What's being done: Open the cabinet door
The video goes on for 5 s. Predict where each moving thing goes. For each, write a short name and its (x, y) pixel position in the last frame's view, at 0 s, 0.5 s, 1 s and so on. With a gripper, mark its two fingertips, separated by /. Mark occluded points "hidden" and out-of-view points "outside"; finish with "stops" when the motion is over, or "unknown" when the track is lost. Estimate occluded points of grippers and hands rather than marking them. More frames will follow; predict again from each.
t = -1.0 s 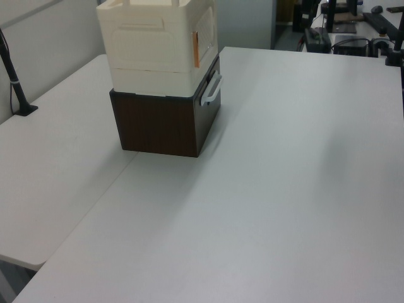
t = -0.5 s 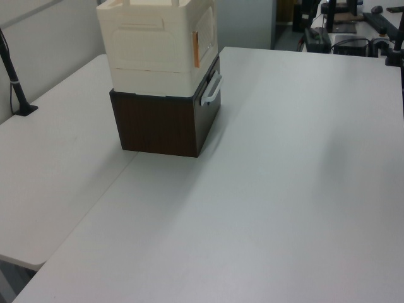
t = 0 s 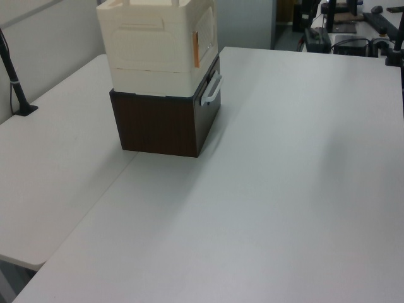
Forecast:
gripper: (312, 18)/(304, 27) (312, 18)/(304, 28) (305, 21)/(304, 31) (276, 17)/(276, 28) (242, 18)/(240, 27) (221, 23)/(218, 30) (207, 28)/(203, 34) (199, 34)/(195, 40) (195, 34)/(193, 36) stops

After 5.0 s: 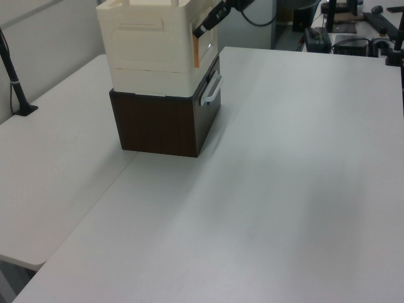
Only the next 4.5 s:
cream cabinet door with orange handle: (204, 35) (209, 35) (220, 33) (233, 27) (246, 19) (249, 14) stops
gripper: (196, 35)/(195, 36) (208, 36)/(207, 37) (228, 35)/(228, 36) (259, 37)/(259, 38) (287, 21)/(285, 25) (311, 2)/(306, 7) outside (314, 7)/(305, 11) (304, 21)/(294, 29) (305, 25)/(297, 36)

